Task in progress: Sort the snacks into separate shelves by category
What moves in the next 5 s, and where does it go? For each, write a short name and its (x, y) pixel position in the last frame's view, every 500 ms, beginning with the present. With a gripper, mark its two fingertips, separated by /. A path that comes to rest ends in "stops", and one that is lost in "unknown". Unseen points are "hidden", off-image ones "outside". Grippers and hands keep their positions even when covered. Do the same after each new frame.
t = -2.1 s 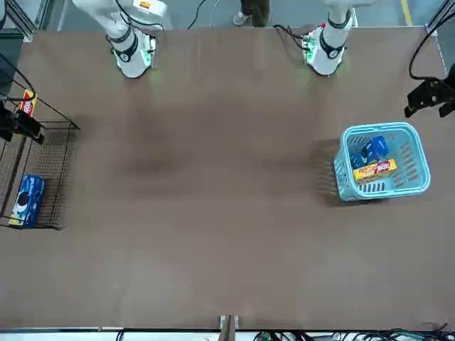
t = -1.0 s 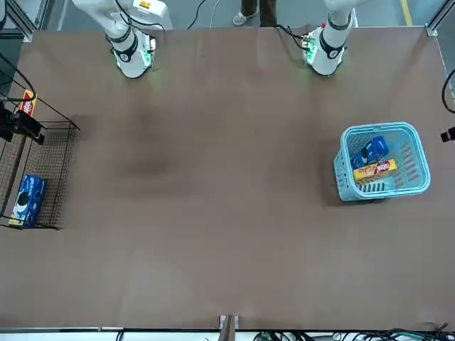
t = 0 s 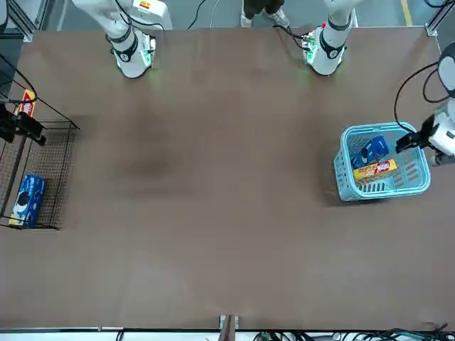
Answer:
small blue cookie box: (370, 153) (370, 153) (370, 153) (371, 154) (380, 153) (383, 143) (337, 140) (274, 137) (228, 135) (204, 134) (205, 139)
left gripper: (44, 144)/(45, 129) (44, 145)/(45, 129) (44, 145)/(45, 129) (44, 145)/(45, 129) (44, 145)/(45, 129) (44, 145)/(45, 129) (44, 145)/(45, 129) (44, 145)/(45, 129) (45, 147)/(46, 131) (46, 149)/(47, 134) (53, 157)/(53, 141)
right gripper: (397, 151)/(409, 147) (381, 147)/(395, 148) (370, 145)/(383, 150) (372, 143)/(382, 150) (383, 140)/(391, 148) (386, 132)/(393, 140) (336, 129)/(346, 137) (269, 129)/(282, 134) (222, 130)/(236, 131) (198, 128)/(211, 128) (199, 133)/(213, 133)

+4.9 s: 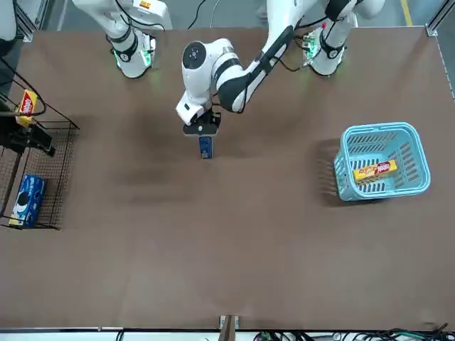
left gripper: (53, 155)/(53, 139) (53, 166)/(54, 150) (78, 173)/(80, 158) (110, 180)/(112, 166) (175, 167)/(178, 151) (191, 145)/(204, 140) (195, 136)/(211, 133) (196, 131)/(212, 127) (197, 125)/(213, 121) (197, 127)/(214, 123) (198, 130)/(215, 125)
right gripper: (199, 133)/(213, 133) (197, 135)/(213, 135) (213, 143)/(231, 144) (234, 152)/(254, 154) (299, 190)/(316, 192) (376, 197)/(385, 174) (390, 194)/(394, 165) (387, 187)/(388, 158) (384, 181)/(382, 151) (381, 181)/(377, 152) (378, 183)/(374, 155)

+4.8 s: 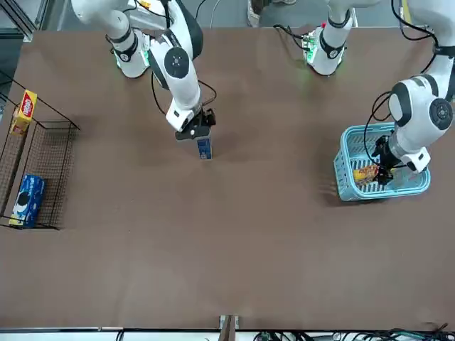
small blue cookie box: (204, 140) (204, 140) (204, 140) (204, 140) (204, 140) (204, 140) (199, 143) (183, 148) hidden hidden hidden
yellow wafer box: (375, 172) (375, 172) (375, 172) (375, 172) (375, 172) (377, 173) (384, 172) (381, 170) (330, 169) (278, 169) (243, 167)
left gripper: (198, 129)/(215, 124) (198, 131)/(216, 127) (198, 133)/(216, 128) (198, 134)/(216, 130) (198, 135)/(216, 131) (198, 135)/(213, 132) (194, 138)/(208, 135) (169, 143)/(183, 140) (119, 150)/(127, 142) (68, 156)/(71, 144) (54, 156)/(56, 142)
right gripper: (379, 183)/(375, 154) (377, 183)/(373, 157) (375, 182)/(372, 159) (374, 181)/(371, 161) (374, 180)/(372, 163) (377, 182)/(375, 165) (384, 181)/(383, 164) (384, 179)/(383, 162) (333, 181)/(332, 161) (282, 182)/(282, 160) (243, 179)/(243, 158)

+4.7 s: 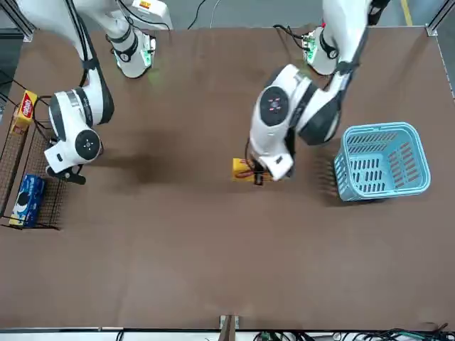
small blue cookie box: hidden hidden (52, 148) (49, 148) (48, 151) (48, 156) stops
yellow wafer box: (257, 170) (234, 166) (210, 162) (204, 164) stops
left gripper: (56, 157)/(58, 143) (53, 156)/(54, 142) (50, 154)/(51, 140) (46, 153)/(47, 139) (42, 155)/(41, 139) (37, 159)/(33, 138) (38, 161)/(34, 139) (57, 162)/(57, 143) (108, 170)/(113, 159) (138, 177)/(141, 167) (151, 185)/(154, 180)
right gripper: (258, 183)/(259, 161) (232, 176)/(233, 156) (206, 168)/(207, 152) (202, 168)/(203, 154) (200, 172)/(201, 153) (210, 182)/(211, 153) (267, 197)/(267, 165) (338, 202)/(341, 170) (375, 182)/(386, 155) (383, 154)/(400, 144) (376, 143)/(407, 139)

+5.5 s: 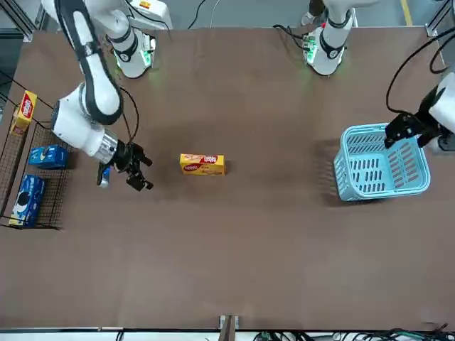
left gripper: (151, 188)/(151, 163) (152, 183)/(153, 162) (156, 186)/(159, 167) (159, 187)/(164, 165) (164, 183)/(169, 160) (169, 178)/(173, 155) (172, 177)/(176, 154) (176, 179)/(179, 156) (180, 177)/(181, 159) (183, 173)/(182, 166) (179, 173)/(179, 166)

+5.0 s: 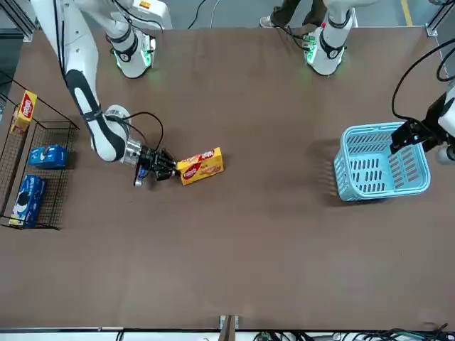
yellow wafer box: (200, 166) (188, 157) (145, 155) (101, 152) (67, 154) (38, 159) (9, 164) (1, 172) stops
left gripper: (179, 173)/(179, 166) (170, 169)/(169, 163) (134, 164)/(134, 158) (98, 160)/(98, 153) (70, 157)/(70, 150) (46, 156)/(46, 149) (22, 154)/(22, 147) (12, 161)/(12, 153) (8, 162)/(8, 155) (5, 159)/(5, 152) (2, 158)/(2, 150)

